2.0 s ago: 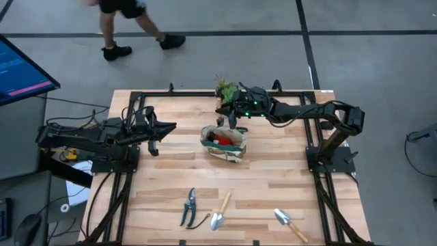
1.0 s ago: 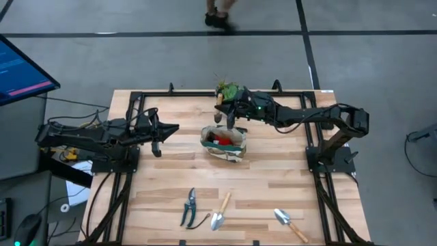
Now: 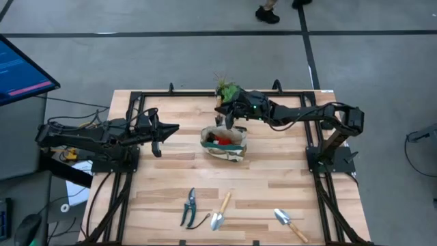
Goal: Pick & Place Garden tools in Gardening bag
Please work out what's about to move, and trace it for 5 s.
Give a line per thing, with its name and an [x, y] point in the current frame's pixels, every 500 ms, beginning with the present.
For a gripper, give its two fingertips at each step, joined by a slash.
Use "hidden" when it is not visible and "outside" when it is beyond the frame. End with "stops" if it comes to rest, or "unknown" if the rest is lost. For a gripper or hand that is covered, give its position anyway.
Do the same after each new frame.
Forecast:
small wooden-handled garden tool: [218, 112] [220, 111] [219, 115] [218, 119] [217, 121] [215, 121] [213, 123] [212, 124] [213, 125] [213, 126] [213, 131]
robot's right gripper: [215, 108]/[216, 107] [217, 105]/[218, 104] [212, 108]/[214, 106] [214, 112]/[216, 110] [213, 113]/[215, 111] [211, 114]/[212, 112] [208, 118]/[209, 116] [208, 118]/[209, 116] [206, 118]/[207, 117] [208, 122]/[209, 120] [210, 127]/[211, 125]

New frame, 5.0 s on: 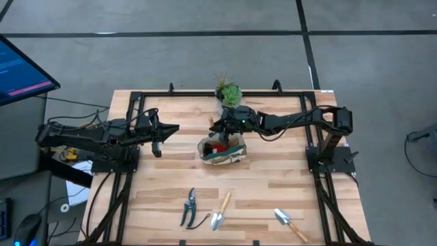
robot's left gripper: [179, 127]/[179, 127] [179, 127]/[179, 127] [179, 127]/[179, 127] [179, 127]/[179, 127] [178, 124]/[178, 125] [179, 132]/[180, 135] stops
robot's right gripper: [210, 127]/[211, 125] [210, 131]/[211, 129] [209, 139]/[211, 133] [211, 132]/[211, 124] [250, 137]/[253, 127] [275, 178]/[282, 169] [294, 229]/[301, 219] [293, 242]/[301, 233] [291, 233]/[298, 226] [290, 232]/[296, 225] [287, 224]/[294, 217]

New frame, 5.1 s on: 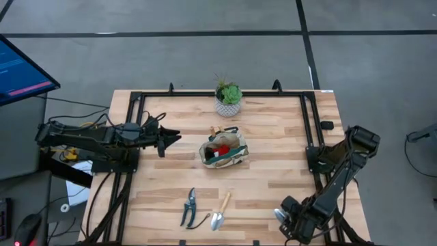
narrow wooden-handled trowel: [290, 225] [289, 226] [280, 210] [259, 166] [244, 148] [233, 149] [242, 146] [243, 146] [240, 146] stops
robot's right gripper: [287, 226]/[294, 219] [289, 230]/[294, 226] [279, 214]/[281, 213] [254, 161]/[255, 159] [236, 147]/[238, 145] [226, 149]/[226, 146] [247, 144]/[248, 142] [242, 150]/[244, 148] [239, 147]/[240, 145] stops

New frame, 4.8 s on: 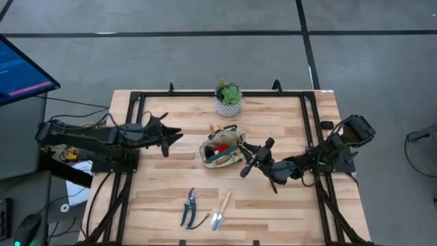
robot's left gripper: [181, 130]/[183, 134] [185, 122]/[188, 124] [204, 127]/[204, 127] [208, 131]/[208, 131] [209, 134]/[209, 134] [209, 134]/[209, 134] [209, 134]/[209, 135] [209, 134]/[209, 135] [209, 134]/[209, 134] [205, 130]/[205, 130] [200, 131]/[200, 131]
robot's right gripper: [239, 144]/[241, 143] [239, 145]/[241, 144] [239, 145]/[241, 143] [239, 142]/[240, 141] [236, 141]/[238, 140] [233, 145]/[234, 144] [232, 149]/[234, 147] [234, 151]/[235, 150] [234, 153]/[237, 150] [236, 155]/[243, 145] [237, 162]/[243, 154]

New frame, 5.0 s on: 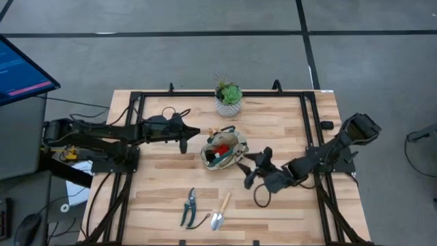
wide wooden-handled trowel: [221, 213] [221, 213] [221, 213] [221, 213] [221, 213] [224, 214] [238, 208] [239, 192] [232, 168] [227, 149] [226, 150]
robot's left gripper: [200, 131]/[200, 131] [188, 124]/[188, 124] [182, 122]/[182, 122] [183, 125]/[183, 125] stops
robot's right gripper: [237, 162]/[243, 154] [242, 205]/[247, 203] [224, 211]/[229, 211] [228, 199]/[233, 200] [223, 199]/[228, 200] [224, 201]/[229, 202] [236, 197]/[239, 197] [232, 176]/[235, 176] [224, 140]/[227, 138] [222, 142]/[224, 140] [222, 143]/[224, 142]

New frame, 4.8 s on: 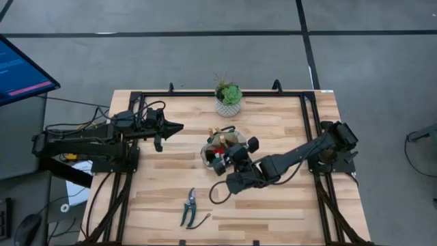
wide wooden-handled trowel: [227, 150] [225, 151] [226, 153] [227, 155] [227, 157] [226, 161] [225, 163] stops
robot's left gripper: [183, 127]/[183, 127] [183, 127]/[183, 127] [183, 127]/[183, 127] [183, 127]/[183, 127] [183, 127]/[183, 127] [183, 127]/[183, 127] [183, 127]/[183, 127] [183, 127]/[183, 127] [182, 140]/[182, 140] [179, 172]/[179, 172] [177, 207]/[177, 207]
robot's right gripper: [222, 141]/[224, 139] [221, 142]/[223, 140] [219, 144]/[221, 143] [222, 147]/[225, 145] [222, 149]/[225, 148] [220, 154]/[224, 151] [218, 157]/[223, 153] [209, 160]/[218, 149] [204, 178]/[212, 163] [247, 194]/[254, 181] [260, 200]/[264, 185]

